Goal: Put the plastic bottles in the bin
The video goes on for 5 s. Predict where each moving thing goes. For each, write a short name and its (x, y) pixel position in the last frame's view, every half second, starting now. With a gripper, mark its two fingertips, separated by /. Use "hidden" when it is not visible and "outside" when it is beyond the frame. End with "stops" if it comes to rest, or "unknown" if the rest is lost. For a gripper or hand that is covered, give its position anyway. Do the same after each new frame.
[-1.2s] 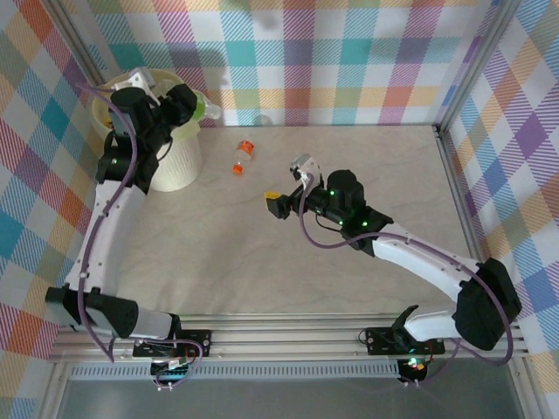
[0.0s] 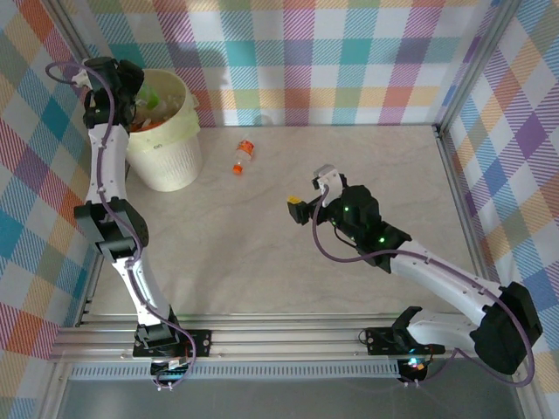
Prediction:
clear bottle with green label: (142, 94) (141, 103) (140, 111) stops
clear bottle with orange label: (245, 152) (245, 152) (245, 152) (245, 152) (245, 152) (245, 152) (245, 151) (238, 141) (215, 111) (187, 82) (151, 71)
robot's left gripper: (118, 93)/(129, 71) (115, 89)/(132, 60) (183, 90)/(215, 76) (228, 122)/(257, 116) (231, 143)/(258, 141) (231, 147)/(255, 145) (237, 152)/(250, 151) (234, 142)/(248, 139) (225, 112)/(239, 107) (178, 83)/(189, 72) (147, 79)/(153, 64)
robot's right gripper: (291, 197)/(320, 179) (292, 196)/(321, 178) (298, 188)/(330, 176) (297, 192)/(328, 183) (299, 196)/(329, 186) (299, 197)/(329, 187) (296, 200)/(326, 189) (291, 202)/(320, 190) stops

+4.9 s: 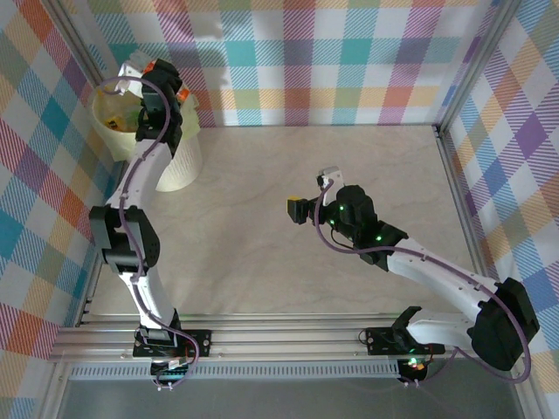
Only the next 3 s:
clear bottle with orange label: (155, 72) (133, 66) (141, 86) (143, 93) stops
robot's left gripper: (149, 79)/(157, 64) (127, 77)/(133, 56) (120, 90)/(127, 55) (128, 99)/(141, 66) (137, 151)/(160, 129) (138, 213)/(165, 193) (155, 225)/(182, 212)
robot's right gripper: (291, 198)/(320, 188) (292, 199)/(321, 189) (292, 199)/(321, 189) (301, 195)/(332, 188) (321, 190)/(354, 188) (372, 201)/(405, 206) (383, 214)/(414, 219)

